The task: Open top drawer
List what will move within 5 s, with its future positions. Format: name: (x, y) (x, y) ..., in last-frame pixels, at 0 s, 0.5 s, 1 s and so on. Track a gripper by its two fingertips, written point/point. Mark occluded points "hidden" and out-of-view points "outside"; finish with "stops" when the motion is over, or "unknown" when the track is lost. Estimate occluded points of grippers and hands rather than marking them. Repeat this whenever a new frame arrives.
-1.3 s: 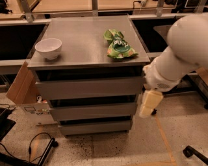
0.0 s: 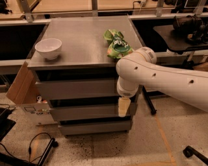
gray top drawer: (90, 84) (90, 84) (90, 84) (90, 84) (90, 84) (90, 84) (90, 85) (90, 86) (90, 88) stops
robot gripper: (122, 115)/(123, 77) (124, 111)/(125, 74) (123, 109)/(123, 72) (122, 108)/(122, 73) (121, 106)/(121, 72) (120, 102)/(120, 74) (119, 98)/(119, 79) (119, 95)/(119, 83) (120, 93)/(119, 87) stops

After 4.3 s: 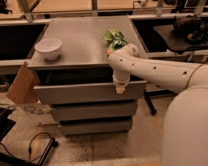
gray top drawer: (90, 88) (90, 88) (90, 89) (90, 90) (90, 91) (90, 91) (90, 95) (90, 98) stops
robot gripper: (120, 93)/(119, 87) (120, 93)/(119, 87) (120, 100)/(119, 80) (120, 106)/(120, 74) (120, 109)/(120, 76) (120, 112)/(120, 79) (122, 109)/(121, 97) (122, 112)/(122, 99) (122, 113)/(122, 99) (122, 112)/(122, 96) (125, 113)/(125, 85)

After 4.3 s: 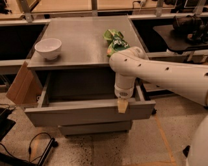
gray top drawer: (90, 98) (90, 98) (90, 98) (90, 98) (90, 98) (90, 98) (90, 98) (90, 98) (90, 100) (90, 105) (90, 110)
robot gripper: (122, 112)/(121, 99) (124, 113)/(124, 89) (126, 113)/(126, 79) (130, 107)/(130, 74) (135, 92)/(134, 87) (133, 91)/(133, 88) (132, 92)/(131, 89) (133, 97)/(132, 94) (133, 105)/(132, 101) (134, 114)/(133, 110) (135, 123)/(134, 118)

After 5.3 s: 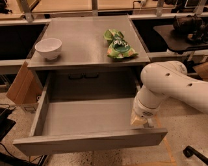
gray top drawer: (90, 113) (90, 113) (90, 113) (90, 117) stops
robot gripper: (136, 124)/(134, 120) (136, 124)/(135, 120) (136, 124)/(135, 120) (138, 139)/(135, 106) (140, 136)/(137, 102) (142, 125)/(139, 102) (143, 114)/(141, 102) (159, 88)/(157, 84) (164, 84)/(161, 73) (166, 89)/(161, 64) (170, 98)/(162, 51)

